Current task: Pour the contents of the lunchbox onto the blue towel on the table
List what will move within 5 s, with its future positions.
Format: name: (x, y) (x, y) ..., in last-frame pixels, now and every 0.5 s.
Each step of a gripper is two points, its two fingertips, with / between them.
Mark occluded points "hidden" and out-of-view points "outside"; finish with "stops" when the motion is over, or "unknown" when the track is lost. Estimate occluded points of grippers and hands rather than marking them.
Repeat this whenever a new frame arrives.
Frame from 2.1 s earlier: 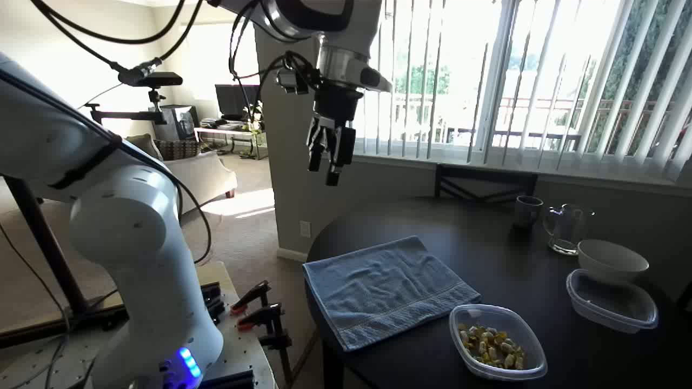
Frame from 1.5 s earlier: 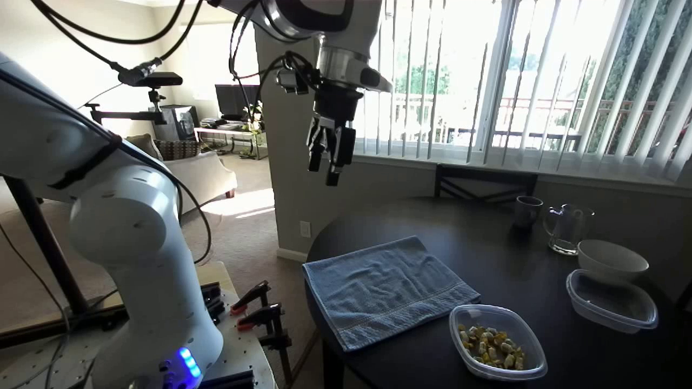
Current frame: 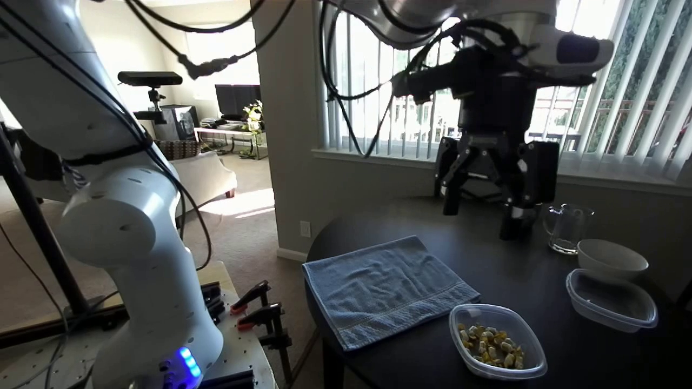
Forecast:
gripper: (505, 238)/(452, 217) (513, 283)/(463, 253) (518, 282)/(467, 252) (531, 287)/(486, 256) (522, 339)/(497, 300) (504, 356)/(489, 318) (477, 368)/(464, 331) (490, 370)/(477, 336) outside/(469, 368) outside/(488, 366) (507, 388)/(500, 362)

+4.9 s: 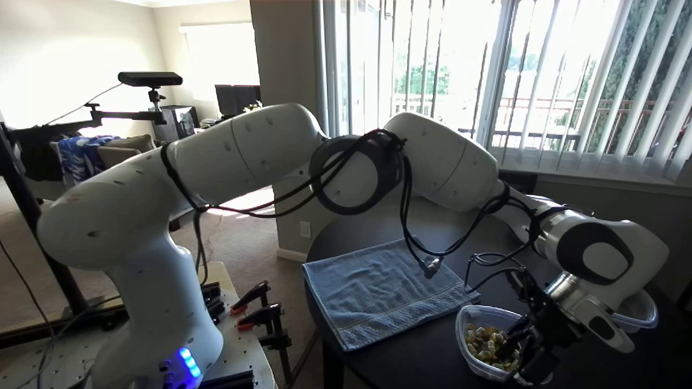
clear plastic lunchbox: (503, 346) (503, 346) (506, 343) (535, 332) (548, 296) (529, 282) (515, 264) (505, 265) (501, 277) (499, 276) (458, 261)
pile of gold wrapped candies: (496, 349) (496, 349) (498, 347) (530, 342) (543, 305) (524, 291) (510, 275) (501, 269) (494, 280) (492, 279) (454, 266)
gripper: (506, 388)/(499, 362) (499, 388)/(496, 372) (501, 381)/(499, 375) (532, 354)/(532, 353) (567, 309)/(566, 308) (561, 296)/(559, 295) (547, 276)/(545, 276) (540, 274)/(538, 274) (536, 288)/(534, 288) (534, 288)/(532, 287) (478, 262)/(477, 261)

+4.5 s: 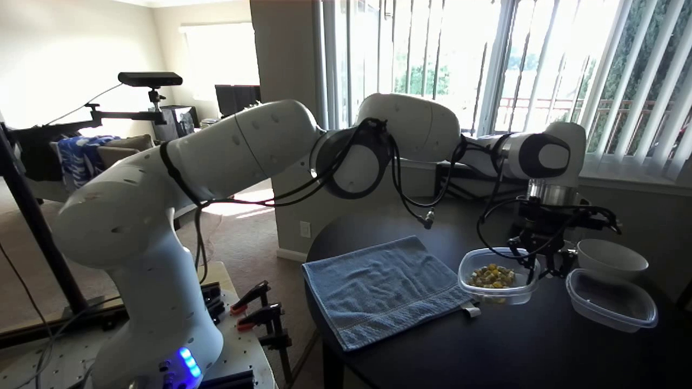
clear plastic lunchbox: (498, 276) (455, 260) (412, 245) (391, 241) (374, 239) (358, 238) (345, 247) (333, 248) (333, 232) (343, 217) (358, 218)
pile of gold wrapped candies: (492, 279) (451, 265) (410, 250) (388, 251) (370, 253) (353, 257) (353, 277) (355, 286) (350, 284) stops
gripper: (533, 287)/(531, 287) (474, 260)/(472, 260) (429, 246)/(428, 246) (406, 239)/(405, 239) (382, 229)/(381, 229) (366, 228)/(365, 228) (357, 233)/(356, 234) (344, 235)/(343, 235) (343, 223)/(342, 224) (349, 210)/(349, 210) (360, 214)/(359, 214)

